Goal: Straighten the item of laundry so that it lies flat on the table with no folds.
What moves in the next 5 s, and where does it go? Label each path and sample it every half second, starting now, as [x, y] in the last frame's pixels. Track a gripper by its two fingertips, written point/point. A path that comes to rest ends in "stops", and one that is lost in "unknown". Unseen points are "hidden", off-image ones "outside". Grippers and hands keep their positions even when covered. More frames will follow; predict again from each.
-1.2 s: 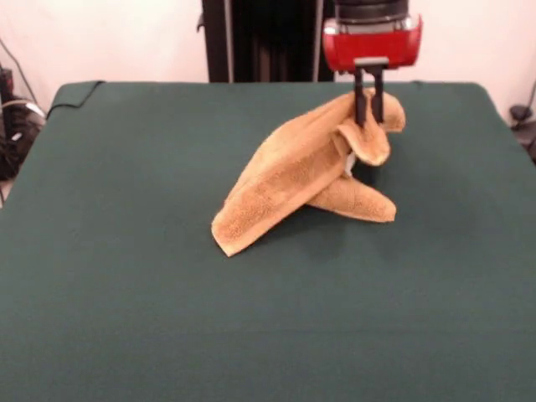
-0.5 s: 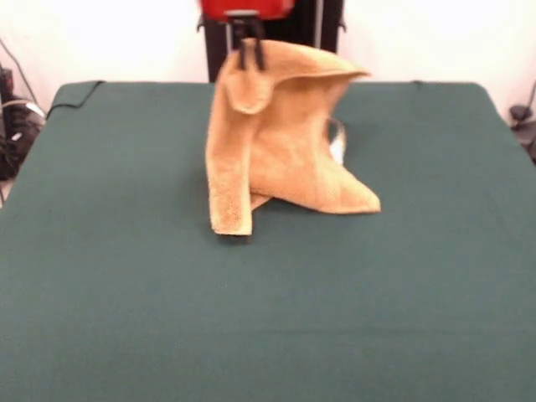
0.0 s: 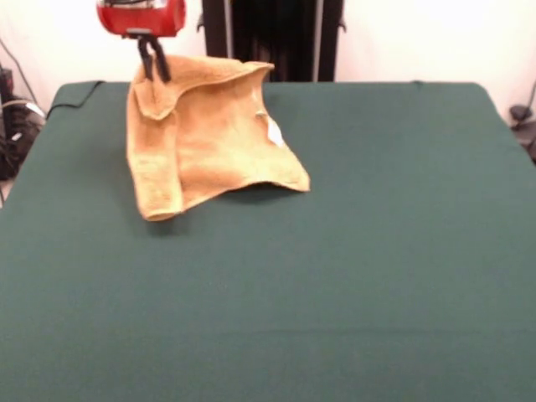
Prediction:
orange towel: [207, 135] [198, 145] stops
gripper: [162, 80]/[162, 80] [164, 112]/[155, 112] [195, 131]/[170, 135] [208, 136]/[183, 141] [200, 130]/[172, 135] [129, 70]/[94, 69] [99, 40]/[62, 37] [92, 59]/[54, 55] [143, 101]/[107, 101] [158, 132]/[123, 134] [88, 168]/[51, 170]

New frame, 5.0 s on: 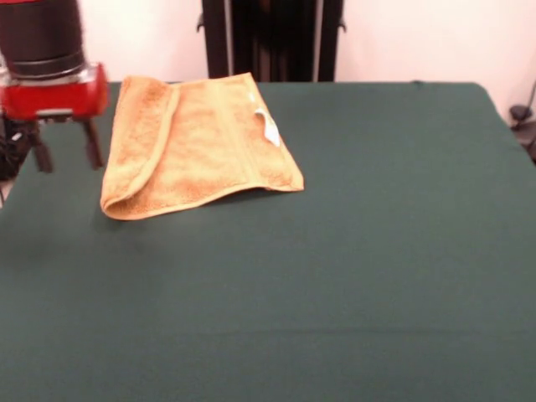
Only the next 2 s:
gripper: [88, 168]/[51, 170] [28, 169]/outside [9, 163]/outside outside outside

